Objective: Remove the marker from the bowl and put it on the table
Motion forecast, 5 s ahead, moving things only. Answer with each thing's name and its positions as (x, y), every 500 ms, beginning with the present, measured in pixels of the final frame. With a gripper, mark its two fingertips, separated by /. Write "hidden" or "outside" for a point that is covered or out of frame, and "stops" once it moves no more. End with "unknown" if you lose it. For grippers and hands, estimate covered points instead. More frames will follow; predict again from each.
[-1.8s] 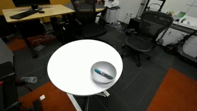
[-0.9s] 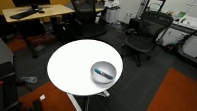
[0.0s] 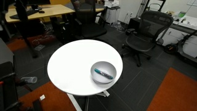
gripper: (8, 37)/(25, 21) (40, 40)/(53, 26) (57, 44)/(70, 32) (67, 54)/(78, 43) (75, 61)/(85, 50) (77, 62)/(87, 51) (81, 66)/(90, 56) (89, 69)/(97, 59) (96, 70)/(102, 60) (98, 73)/(105, 64) (101, 77)/(107, 68)

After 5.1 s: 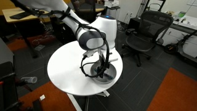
teal marker: (103, 74) (103, 74) (104, 74) (105, 72) (103, 67) (95, 58) (82, 50) (73, 47) (65, 44) (67, 52) (67, 57)
gripper: (102, 77)/(107, 68) (104, 78)/(108, 71) (106, 77)/(107, 75) (108, 76)/(109, 75) (109, 73)/(110, 71) (99, 63)/(101, 61) (82, 50)/(83, 48) (70, 44)/(71, 42) (70, 46)/(70, 44) (71, 54)/(72, 52) (71, 59)/(72, 58)

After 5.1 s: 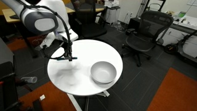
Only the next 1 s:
teal marker: (67, 59) (67, 61) (68, 67)
gripper: (71, 60)/(71, 59) (71, 63)/(72, 61) (72, 66)/(73, 61)

